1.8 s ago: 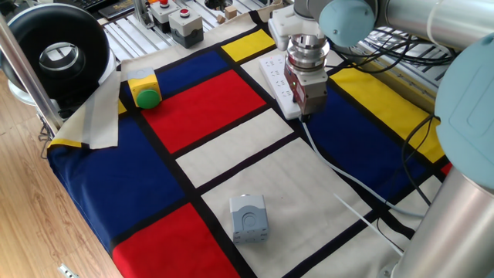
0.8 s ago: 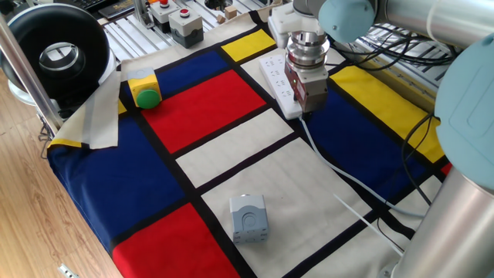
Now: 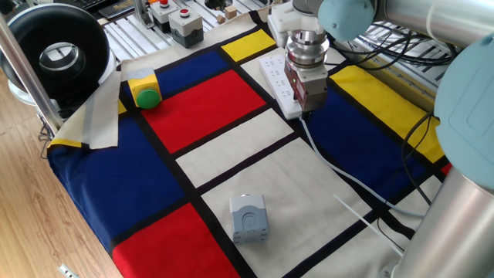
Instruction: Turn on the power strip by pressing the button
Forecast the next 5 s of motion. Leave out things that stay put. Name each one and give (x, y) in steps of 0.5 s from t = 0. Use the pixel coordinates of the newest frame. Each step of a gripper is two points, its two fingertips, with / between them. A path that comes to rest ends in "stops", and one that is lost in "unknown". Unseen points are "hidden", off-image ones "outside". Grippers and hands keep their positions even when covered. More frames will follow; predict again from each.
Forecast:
gripper: (303, 116)/(296, 98) (303, 116)/(296, 98) (303, 117)/(296, 99) (304, 118)/(296, 99) (303, 118)/(295, 99) (302, 118)/(294, 100) (301, 119)/(294, 101) (300, 115)/(296, 102) (301, 109)/(295, 95) (293, 104)/(291, 87) (279, 96)/(283, 85)

